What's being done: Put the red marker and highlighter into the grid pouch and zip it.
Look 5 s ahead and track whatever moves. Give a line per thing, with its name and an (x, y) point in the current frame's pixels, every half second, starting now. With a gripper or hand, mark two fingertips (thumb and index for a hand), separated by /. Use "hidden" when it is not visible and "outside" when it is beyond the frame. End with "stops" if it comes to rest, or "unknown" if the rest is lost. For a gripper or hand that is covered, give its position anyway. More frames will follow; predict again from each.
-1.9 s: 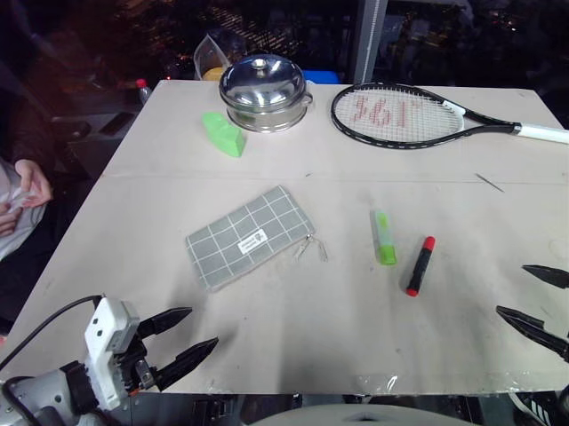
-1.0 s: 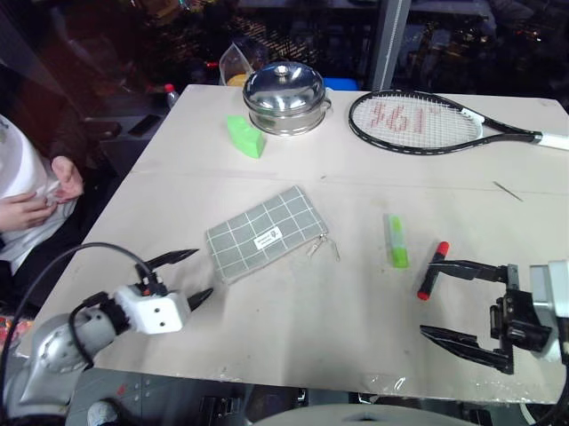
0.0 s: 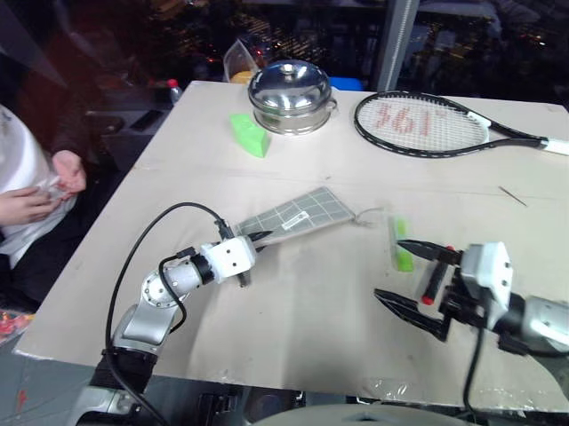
grey grid pouch: (294, 220) (317, 217) (326, 215) (327, 217) (327, 217) (335, 215) (334, 215) (333, 214) (330, 217) (326, 222) (328, 222)
left gripper: (273, 232)/(269, 244) (289, 228)/(289, 237) (297, 228)/(298, 236) (298, 228)/(299, 236) (299, 229)/(298, 238) (298, 222)/(301, 228) (300, 224)/(303, 229) (300, 223)/(305, 228) (300, 230)/(304, 235) (297, 241)/(302, 247) (300, 243)/(304, 249)
right gripper: (397, 242)/(374, 291) (388, 225)/(365, 243) (377, 215)/(367, 219) (373, 221)/(369, 224) (362, 228)/(358, 231) (371, 229)/(368, 232) (368, 227)/(364, 231) stops
hand on the left: (39, 188)/(59, 201) (26, 194)/(47, 206) (21, 197)/(43, 208) stops
hand on the right: (59, 185)/(63, 197) (44, 189)/(52, 203) (38, 191)/(48, 205) stops

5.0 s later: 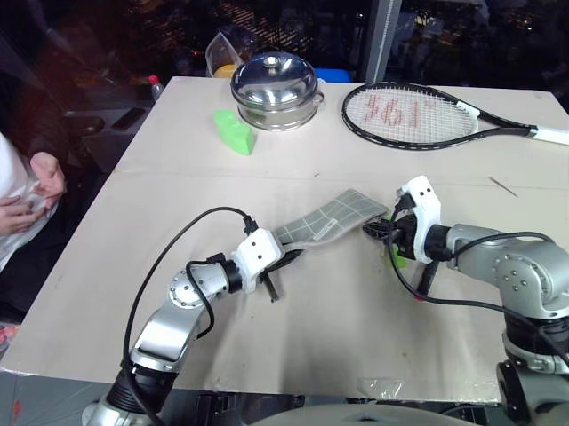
grey grid pouch: (328, 222) (318, 223) (328, 229) (338, 236) (336, 240) (338, 241) (339, 242) (342, 242) (343, 241) (346, 239) (347, 237)
left gripper: (300, 243)/(304, 249) (295, 246)/(299, 254) (303, 254)/(307, 259) (316, 264)/(318, 269) (311, 269)/(314, 273) (316, 272)/(318, 275) (318, 273)/(321, 277) (319, 273)/(322, 277) (320, 271)/(323, 274) (321, 270)/(325, 274) (322, 265)/(325, 269)
right gripper: (365, 225)/(362, 228) (348, 233)/(344, 236) (373, 234)/(370, 238) (382, 236)/(379, 240) (385, 241)/(382, 244) (375, 245)/(372, 248) (370, 248)/(366, 251) (372, 250)/(370, 253) (378, 251)/(374, 255) (377, 251)/(373, 255) (376, 257)/(373, 260)

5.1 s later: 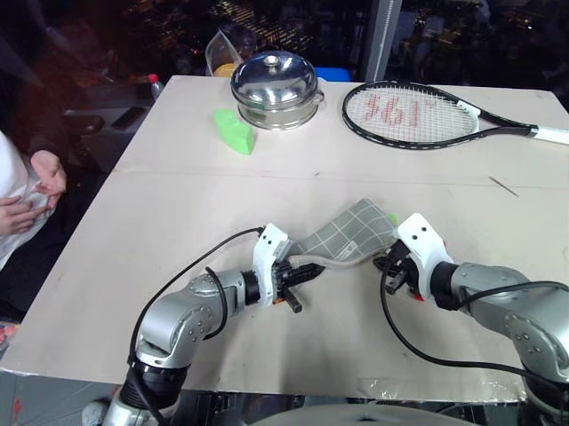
grey grid pouch: (347, 237) (356, 222) (355, 213) (356, 187) (355, 188) (354, 206) (353, 221) (352, 225) (350, 228) stops
left gripper: (322, 264)/(325, 267) (325, 251)/(329, 256) (327, 238)/(331, 242) (323, 214)/(327, 218) (324, 214)/(327, 217) (326, 226)/(329, 230) (327, 239)/(330, 242) (328, 244)/(331, 247) (328, 252)/(331, 256) (325, 244)/(328, 248) (325, 240)/(327, 244)
right gripper: (376, 258)/(373, 262) (370, 251)/(366, 255) (371, 244)/(368, 248) (368, 227)/(364, 230) (366, 223)/(362, 227) (380, 225)/(376, 229) (394, 221)/(390, 225) (388, 209)/(390, 214) (378, 211)/(376, 217) (369, 217)/(366, 224) (368, 215)/(358, 232)

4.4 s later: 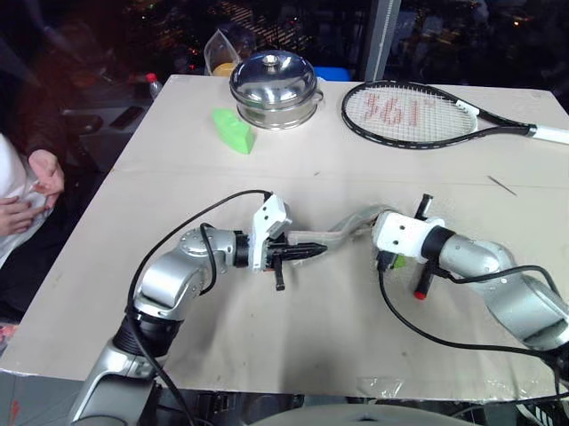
grey grid pouch: (347, 228) (347, 226) (347, 224) (346, 221) (342, 218) (331, 217) (334, 191) (338, 192) (338, 205) (338, 201) (338, 200)
green highlighter: (394, 241) (394, 241) (394, 241) (394, 241) hidden (394, 241) (409, 222) (386, 209) (358, 211) (347, 209) (342, 209)
left gripper: (325, 245)/(328, 248) (325, 241)/(327, 244) (324, 237)/(327, 240) (321, 239)/(324, 242) (313, 229)/(316, 233) (303, 220)/(306, 224) (305, 196)/(308, 199) (311, 204)/(313, 207) (319, 226)/(321, 228) (312, 219)/(315, 221) (309, 216)/(312, 219)
right gripper: (370, 217)/(368, 223) (368, 215)/(360, 231) (366, 213)/(351, 239) (365, 206)/(342, 240) (377, 208)/(354, 244) (399, 246)/(375, 256) (420, 231)/(413, 240) (399, 210)/(391, 226) (368, 214)/(364, 226) (416, 256)/(397, 262) (427, 273)/(409, 275)

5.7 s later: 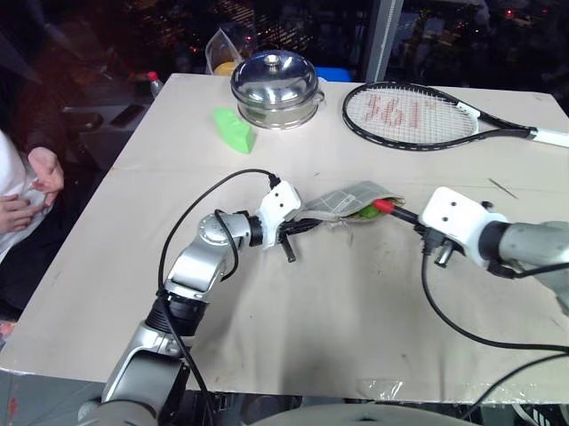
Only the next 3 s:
grey grid pouch: (348, 203) (353, 209) (371, 206) (366, 208) (364, 210) (364, 211) (379, 211)
green highlighter: (353, 211) hidden (385, 205) (380, 205) (378, 207) (378, 208) hidden
red and black marker: (408, 217) (365, 207) (369, 212) (366, 210) (365, 212) (365, 213) hidden
left gripper: (320, 219)/(323, 222) (338, 228)/(340, 231) (339, 218)/(341, 221) (335, 217)/(338, 219) (337, 222)/(339, 225) (338, 223)/(340, 225) (344, 224)/(347, 226)
right gripper: (418, 218)/(413, 227) (371, 202)/(370, 213) (399, 193)/(393, 225) (372, 248)/(351, 264) (342, 222)/(335, 227) (350, 223)/(347, 227) (435, 215)/(431, 218)

